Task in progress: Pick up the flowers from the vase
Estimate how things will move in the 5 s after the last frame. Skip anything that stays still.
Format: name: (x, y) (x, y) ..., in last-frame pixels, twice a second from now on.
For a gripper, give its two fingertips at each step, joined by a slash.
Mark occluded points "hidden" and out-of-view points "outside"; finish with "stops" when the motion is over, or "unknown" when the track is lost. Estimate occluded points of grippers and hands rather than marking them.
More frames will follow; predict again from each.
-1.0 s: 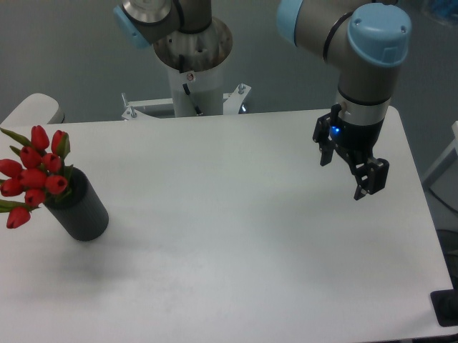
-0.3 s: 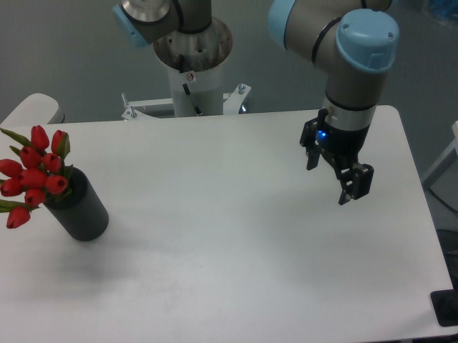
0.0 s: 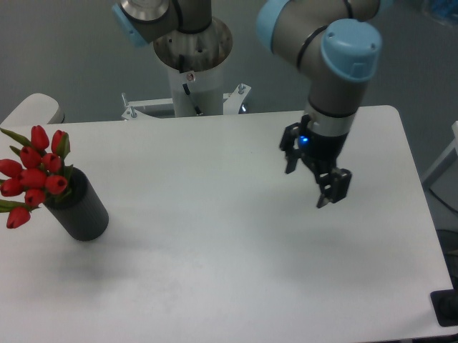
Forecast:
red tulip bouquet: (36, 177) (36, 177) (36, 177) (36, 177) (36, 177) (36, 177) (33, 171) (33, 176) (30, 174) (22, 157) (17, 139)
gripper: (323, 202)/(293, 171) (248, 215)/(216, 183) (169, 199)/(142, 162) (99, 189)/(81, 151) (78, 200)/(64, 161) (69, 198)/(56, 162) (59, 192)/(51, 170) (56, 190)/(51, 175) (53, 188)/(48, 174) (38, 171)/(30, 155) (25, 158)/(15, 141)

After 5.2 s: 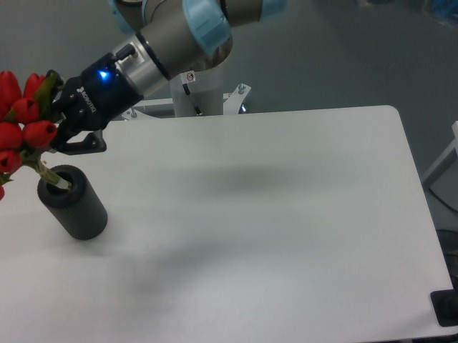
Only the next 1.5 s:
red tulip bouquet: (16, 133) (77, 145) (189, 184) (248, 207)
gripper: (30, 157)/(20, 140) (97, 166)/(83, 149) (210, 208)/(195, 193) (268, 230)/(252, 218)

